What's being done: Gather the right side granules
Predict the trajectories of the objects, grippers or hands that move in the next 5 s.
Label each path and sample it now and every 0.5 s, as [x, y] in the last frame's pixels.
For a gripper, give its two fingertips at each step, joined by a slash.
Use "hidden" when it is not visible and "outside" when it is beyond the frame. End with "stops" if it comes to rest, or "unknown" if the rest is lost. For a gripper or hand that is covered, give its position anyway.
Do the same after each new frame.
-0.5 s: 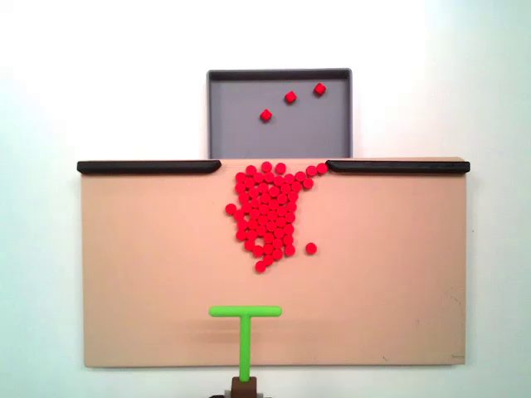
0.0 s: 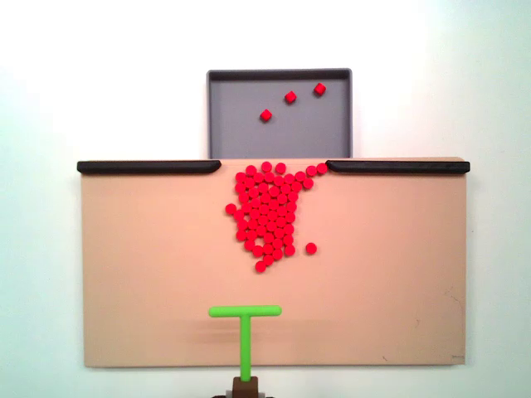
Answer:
green T-shaped pusher with brown handle: [245, 357] [249, 356] [254, 355] [258, 355] [256, 355] [253, 356] [266, 362] [319, 378] [366, 346] [382, 294] [379, 275]
black robot gripper: [227, 396]/[265, 396] [232, 396]/[269, 396] [237, 396]/[274, 396] [241, 396]/[279, 396] [241, 396]/[278, 396] [241, 396]/[278, 396] [268, 396]/[301, 392] [343, 396]/[360, 383] [400, 370]/[412, 343] [413, 324]/[425, 291] [409, 305]/[420, 270]

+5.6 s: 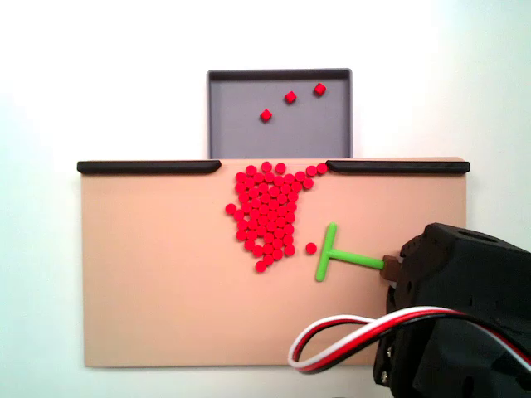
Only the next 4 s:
green T-shaped pusher with brown handle: [365, 262] [341, 259] [333, 257] [352, 265] [354, 275] [298, 336] [269, 365] [273, 353] [274, 354]
single red granule: [311, 249] [294, 246] [285, 240] stops
black robot gripper: [394, 289]/[404, 255] [372, 282]/[377, 248] [363, 279]/[368, 245] [378, 294]/[392, 261] [349, 323]/[386, 313] [301, 358]/[338, 358] outside [254, 396]/[290, 396] [256, 396]/[292, 396]

